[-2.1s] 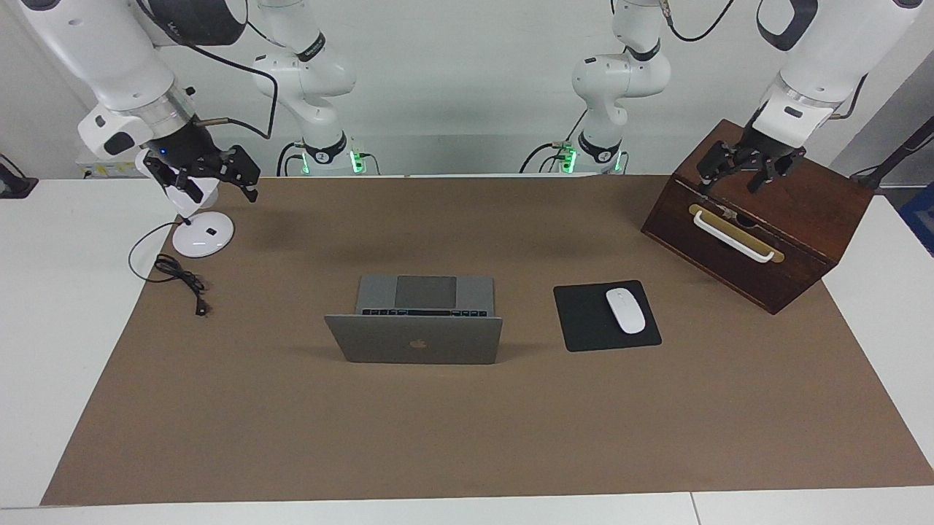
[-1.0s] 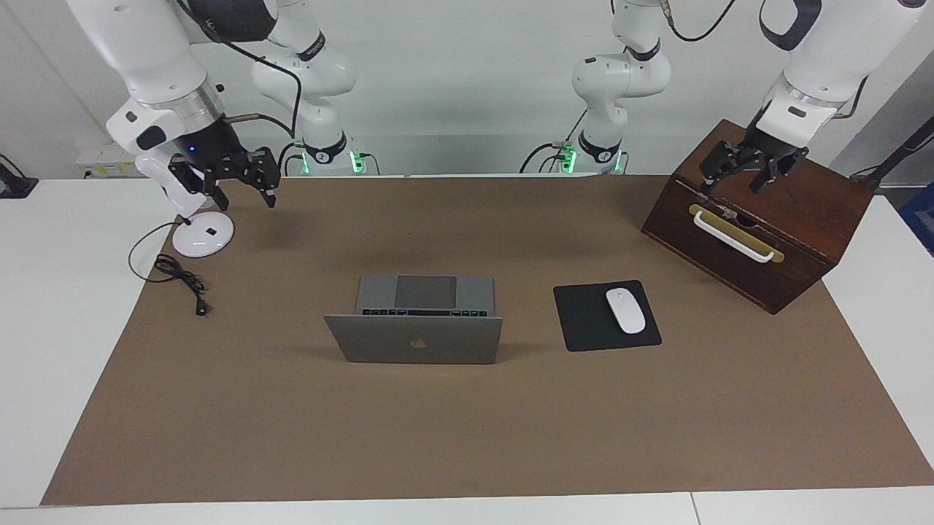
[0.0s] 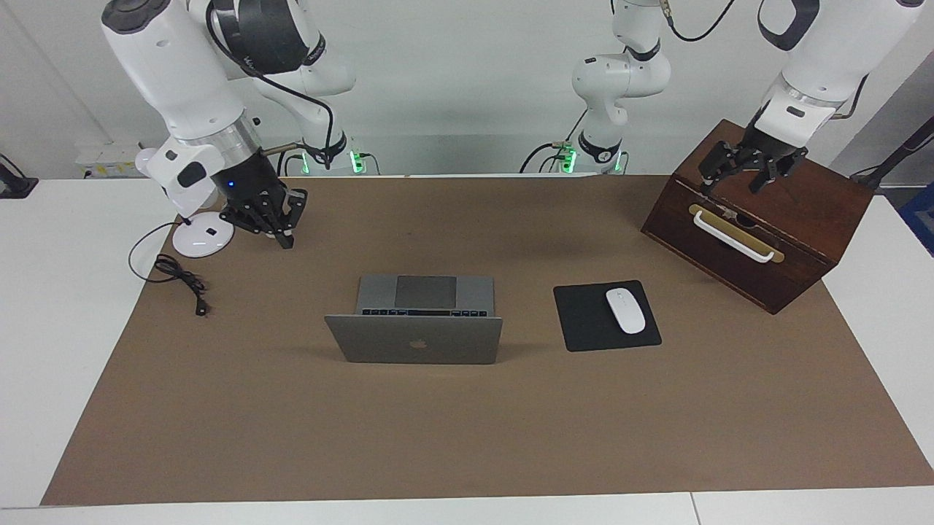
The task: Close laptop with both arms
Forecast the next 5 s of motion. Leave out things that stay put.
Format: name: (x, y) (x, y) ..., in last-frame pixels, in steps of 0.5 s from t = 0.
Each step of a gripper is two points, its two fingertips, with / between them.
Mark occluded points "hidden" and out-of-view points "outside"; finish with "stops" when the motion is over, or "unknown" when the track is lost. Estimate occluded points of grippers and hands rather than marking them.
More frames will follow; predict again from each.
robot's left gripper: (707, 191)/(753, 188) (704, 191)/(750, 189) (708, 195)/(744, 193) (733, 205)/(734, 205) (731, 208)/(731, 208) (700, 224)/(701, 224) (643, 244)/(643, 244) (597, 252)/(597, 252) (548, 254)/(548, 254) (517, 263)/(518, 263) (499, 269)/(500, 269)
robot's right gripper: (288, 246)/(288, 246) (307, 292)/(308, 292) (320, 315)/(321, 315) (332, 330)/(333, 330) (345, 336)/(346, 335) (350, 347)/(351, 347) (367, 345)/(368, 345) stops

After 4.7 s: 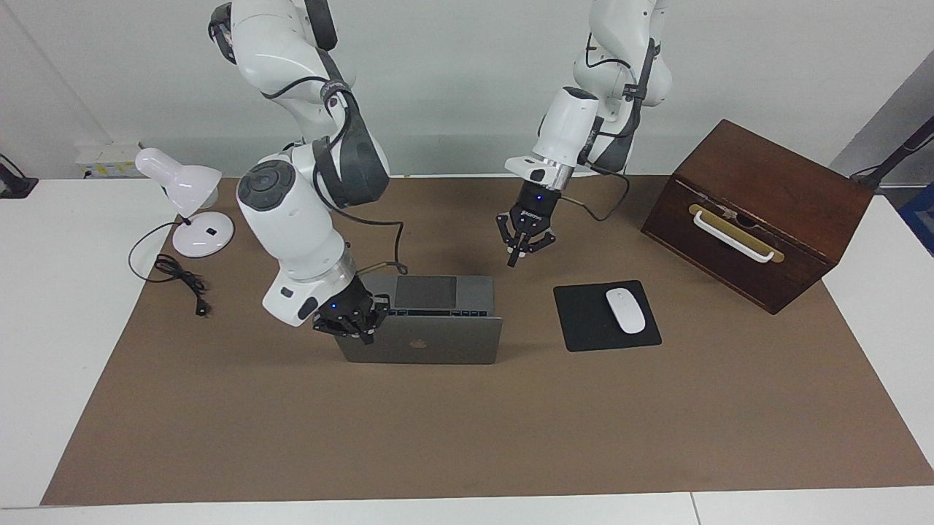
robot's left gripper: (511, 267)/(511, 267) (493, 272)/(493, 272) (488, 286)/(488, 287) stops
robot's right gripper: (368, 341)/(368, 341) (368, 341)/(368, 341) (368, 341)/(368, 341) (368, 341)/(368, 341) (368, 341)/(368, 341) (368, 337)/(368, 337) (375, 322)/(375, 321) (376, 313)/(376, 313) stops

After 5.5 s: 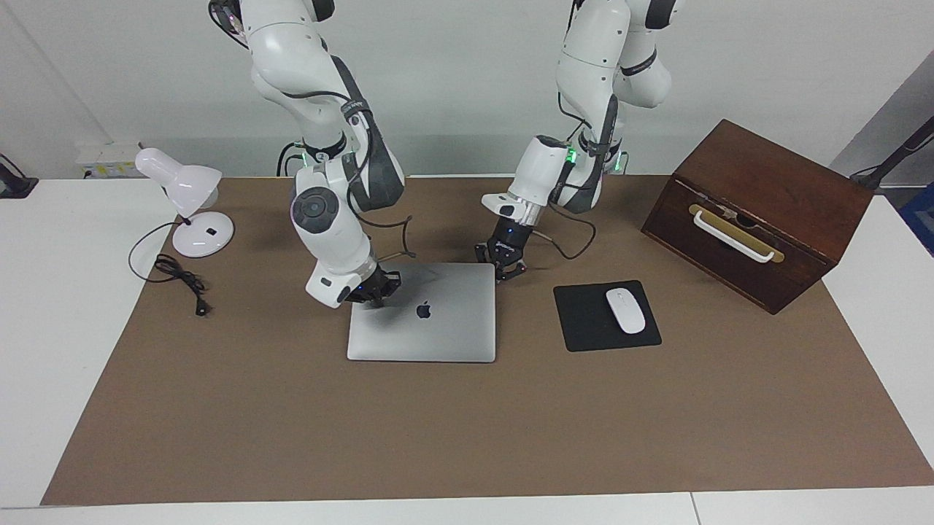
robot's left gripper: (487, 293)/(487, 293) (487, 293)/(487, 293) (487, 293)/(487, 293) (487, 293)/(487, 293) (488, 293)/(488, 293) (490, 284)/(490, 284) (498, 271)/(498, 271) (530, 234)/(530, 234) (584, 197)/(585, 197) (623, 183)/(656, 188) (662, 184)/(706, 185)
robot's right gripper: (379, 304)/(380, 304) (384, 302)/(384, 302) (382, 300)/(383, 300) (373, 288)/(373, 288) (346, 258)/(346, 258) (313, 230)/(314, 230) (281, 206)/(311, 202) (256, 199)/(306, 192) (229, 199)/(280, 193) stops

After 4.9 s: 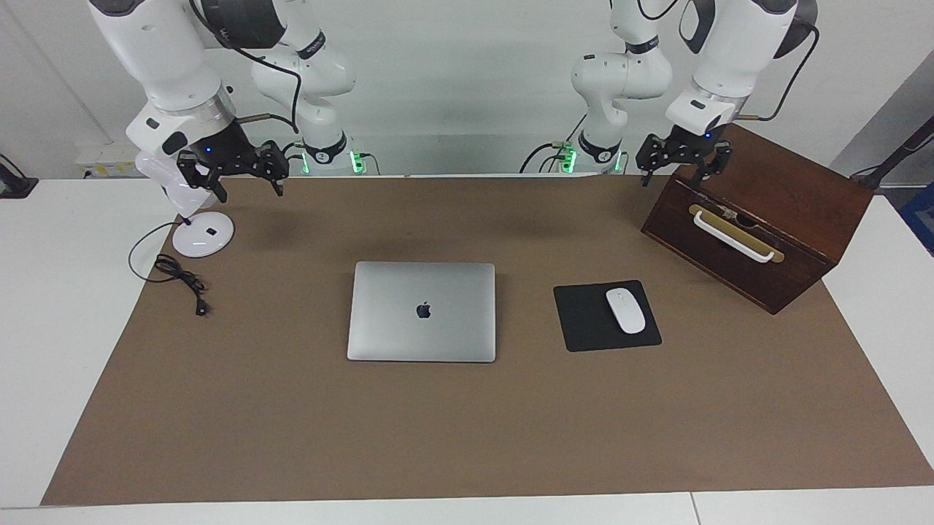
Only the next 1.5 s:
robot's left gripper: (646, 183)/(691, 186) (693, 180)/(739, 179) (701, 192)/(747, 190) (700, 193)/(745, 191)

